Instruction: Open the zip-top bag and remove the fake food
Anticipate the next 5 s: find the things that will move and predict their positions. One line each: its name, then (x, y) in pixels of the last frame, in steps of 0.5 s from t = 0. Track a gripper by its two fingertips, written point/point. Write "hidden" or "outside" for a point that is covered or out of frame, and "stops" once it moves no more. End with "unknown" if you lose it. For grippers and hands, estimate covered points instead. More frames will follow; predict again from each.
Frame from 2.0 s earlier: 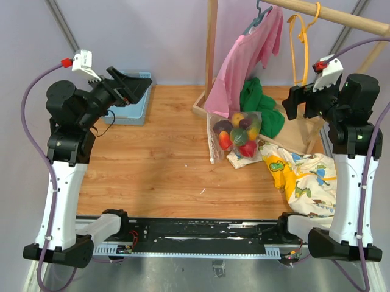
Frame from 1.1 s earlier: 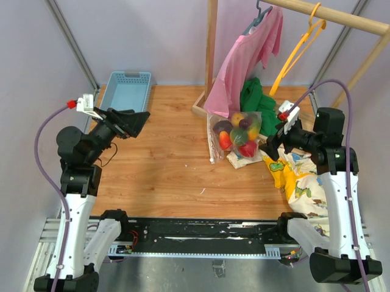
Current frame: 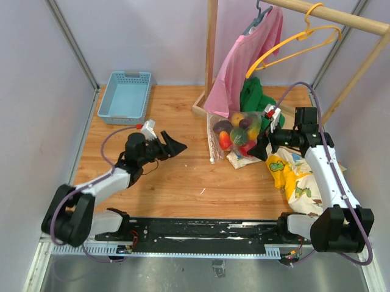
clear polka-dot zip-top bag of fake food: (235, 136) (235, 136) (235, 136) (234, 137) (222, 140) (210, 142) (200, 145) (203, 148) (205, 150) (207, 151) (210, 152)
yellow clothes hanger: (296, 45) (298, 48) (297, 50) (297, 50) (299, 51) (301, 52) (302, 53) stops
robot's left gripper: (177, 149)/(186, 146) (206, 147)/(210, 145) (213, 147)/(215, 147) (214, 147)/(214, 147) (206, 147)/(206, 147) (198, 140)/(198, 140) (201, 131)/(201, 131) (207, 134)/(207, 134) (209, 135)/(209, 135) (210, 134)/(210, 134) (210, 134)/(211, 131)
robot's right gripper: (247, 152)/(257, 137) (247, 158)/(257, 143) (246, 159)/(256, 145) (247, 162)/(256, 148) (247, 171)/(251, 147) (244, 177)/(244, 150) (235, 180)/(236, 153) (222, 164)/(229, 139) (212, 153)/(219, 136) (215, 148)/(220, 138) (217, 144)/(218, 143)

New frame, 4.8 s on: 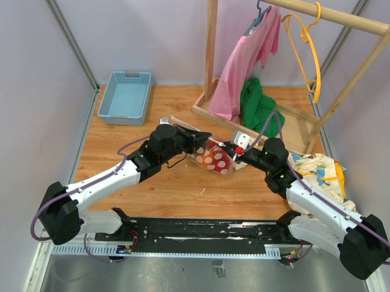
clear polka-dot zip-top bag of fake food: (208, 151) (213, 152) (216, 153) (217, 156) (218, 158) (219, 159) (220, 159) (220, 158) (222, 160) (222, 165) (222, 166)
dark red fake apple: hidden (205, 144) (207, 146) (208, 150) (208, 152) (209, 153) (209, 154) (209, 154) (210, 156) (209, 162) (208, 163)
robot's left gripper: (210, 133)/(210, 133) (206, 136)/(210, 122) (184, 101)/(195, 93) (168, 43)/(178, 24) (176, 36)/(188, 14) (184, 64)/(202, 60) (197, 103)/(212, 119) (200, 121)/(211, 142) (211, 131)/(217, 149) (219, 141)/(223, 157) (221, 139)/(225, 150)
robot's right gripper: (217, 143)/(218, 142) (220, 140)/(220, 139) (224, 143)/(224, 142) (225, 145)/(225, 144) (225, 146)/(225, 145) (227, 146)/(227, 146) (226, 144)/(226, 143) (224, 141)/(224, 141) (226, 145)/(226, 145) (226, 152)/(226, 151) (226, 153)/(225, 153)

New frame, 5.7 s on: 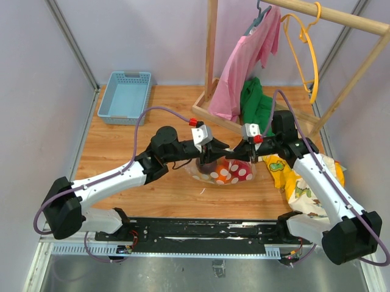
robot's left gripper: (229, 148)/(230, 151) (230, 151)/(230, 151) (229, 151)/(229, 151) (229, 150)/(229, 150) (229, 150)/(229, 150) (223, 151)/(223, 151) (218, 150)/(218, 150) (214, 150)/(214, 150) (211, 151)/(211, 151) (208, 153)/(208, 153) (205, 154)/(205, 154)
robot's right gripper: (226, 157)/(226, 156) (226, 162)/(225, 153) (222, 164)/(222, 148) (218, 161)/(221, 141) (217, 156)/(217, 156) (218, 156)/(218, 155) (220, 153)/(220, 153) (221, 152)/(221, 151) (222, 151)/(222, 150) stops

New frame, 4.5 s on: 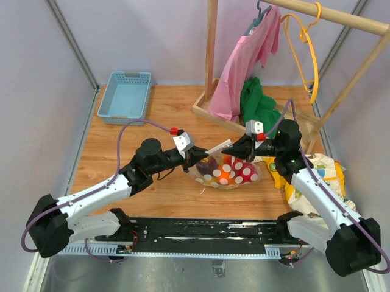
clear polka-dot zip-top bag of fake food: (225, 167) (224, 167) (223, 166) (219, 164) (215, 164) (216, 166) (216, 167) (218, 167) (220, 167) (221, 166) (223, 166)
dark red fake apple: (207, 165) (207, 166) (206, 166) (206, 165) (207, 164) (209, 165) (211, 165) (212, 165) (213, 163) (214, 162) (216, 161)
robot's left gripper: (208, 152)/(208, 152) (205, 154)/(205, 154) (202, 155)/(202, 155) (209, 151)/(209, 151) (214, 149)/(214, 149) (219, 151)/(219, 151) (222, 152)/(222, 152) (221, 151)/(221, 151) (215, 150)/(215, 150) (209, 151)/(209, 151) (203, 152)/(203, 152)
robot's right gripper: (222, 151)/(222, 150) (224, 149)/(224, 148) (225, 148)/(225, 147) (229, 163)/(229, 137) (231, 160)/(230, 134) (227, 158)/(225, 138) (225, 151)/(224, 146) (226, 150)/(226, 149) stops

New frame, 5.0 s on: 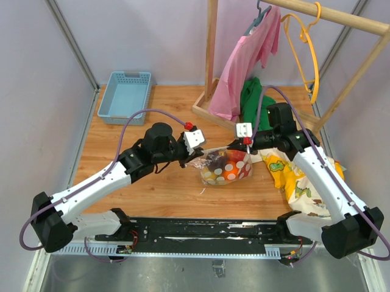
clear polka-dot zip-top bag of fake food: (223, 165) (224, 165) (226, 165) (226, 162) (227, 159) (226, 156) (223, 162) (220, 160) (221, 163) (223, 166) (228, 167)
dark red fake apple: (216, 161) (217, 161) (219, 160) (220, 156) (221, 152) (221, 152) (218, 167) (214, 163) (213, 166) (215, 165) (219, 166)
robot's left gripper: (203, 152)/(203, 152) (198, 153)/(198, 153) (193, 155)/(193, 155) (189, 156)/(189, 156) (180, 146)/(191, 160) (174, 132)/(189, 136) (180, 170)/(190, 165) (187, 163)/(193, 159) (192, 162)/(197, 158) (198, 160)/(200, 158) (202, 160)/(203, 159)
robot's right gripper: (227, 148)/(227, 147) (228, 147)/(228, 147) (230, 147)/(230, 146) (230, 147)/(230, 146) (231, 147)/(231, 146) (236, 129)/(236, 128) (227, 166)/(227, 165) (219, 165)/(219, 164) (219, 169)/(219, 165) (215, 174)/(216, 160) (208, 168)/(210, 160)

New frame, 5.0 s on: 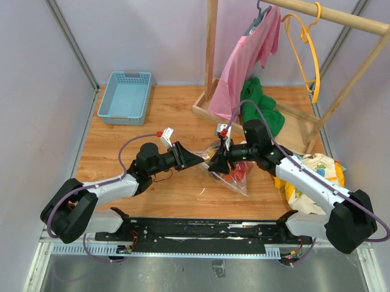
clear polka-dot zip-top bag of fake food: (228, 167) (228, 168) (228, 168) (228, 161) (228, 161) (228, 161) (226, 161) (221, 163) stops
dark red fake apple: (219, 165) (219, 167) (219, 167) (217, 161) (216, 159) (216, 159) (214, 159) (208, 162) (207, 164) stops
robot's left gripper: (201, 160)/(203, 159) (203, 160)/(204, 159) (202, 160)/(205, 159) (195, 158)/(199, 157) (192, 148)/(197, 146) (199, 147)/(206, 144) (202, 149)/(203, 149) (193, 156)/(193, 155) (192, 154)/(199, 154) (202, 162)/(207, 162) (198, 160)/(209, 159)
robot's right gripper: (208, 169)/(210, 161) (207, 167)/(209, 162) (209, 166)/(209, 165) (210, 151)/(210, 151) (210, 149)/(210, 148) (209, 147)/(210, 147) (209, 147)/(210, 147) (211, 145)/(211, 145) (209, 149)/(209, 149) stops

